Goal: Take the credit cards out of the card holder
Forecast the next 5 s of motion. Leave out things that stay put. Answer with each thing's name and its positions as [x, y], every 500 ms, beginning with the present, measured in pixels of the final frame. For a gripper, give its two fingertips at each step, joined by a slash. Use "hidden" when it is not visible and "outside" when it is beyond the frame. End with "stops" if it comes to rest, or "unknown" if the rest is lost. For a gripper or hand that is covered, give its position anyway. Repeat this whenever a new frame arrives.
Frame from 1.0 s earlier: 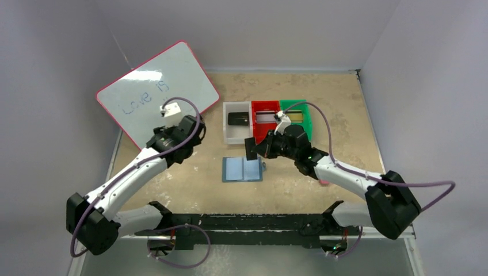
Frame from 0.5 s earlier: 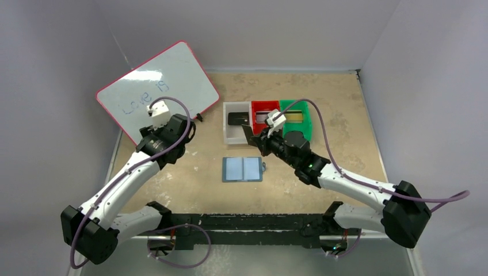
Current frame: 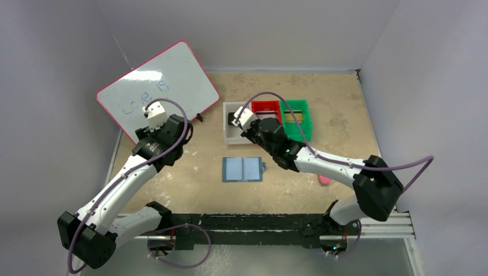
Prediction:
robot's right gripper: [246, 121]/[246, 121] [237, 121]/[237, 121] [239, 118]/[239, 118] [239, 115]/[239, 115] [240, 115]/[241, 113] [238, 117]/[239, 114] [236, 114]/[238, 110] [234, 115]/[234, 115] [231, 131]/[231, 131] [233, 128]/[233, 128] [239, 124]/[239, 124]

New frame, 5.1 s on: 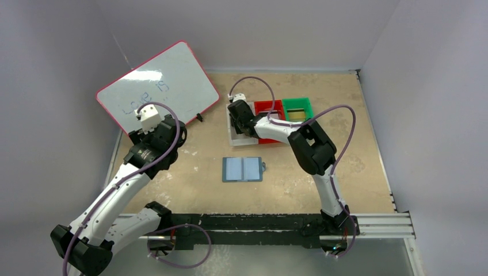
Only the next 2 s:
robot's left gripper: [146, 144]/[167, 132] [146, 144]/[167, 132] [146, 144]/[167, 132] [137, 146]/[157, 131] [133, 145]/[152, 129]
robot's right gripper: [240, 123]/[240, 123] [240, 122]/[242, 122] [241, 119]/[249, 118] [282, 115]/[306, 120] [325, 99]/[348, 109]

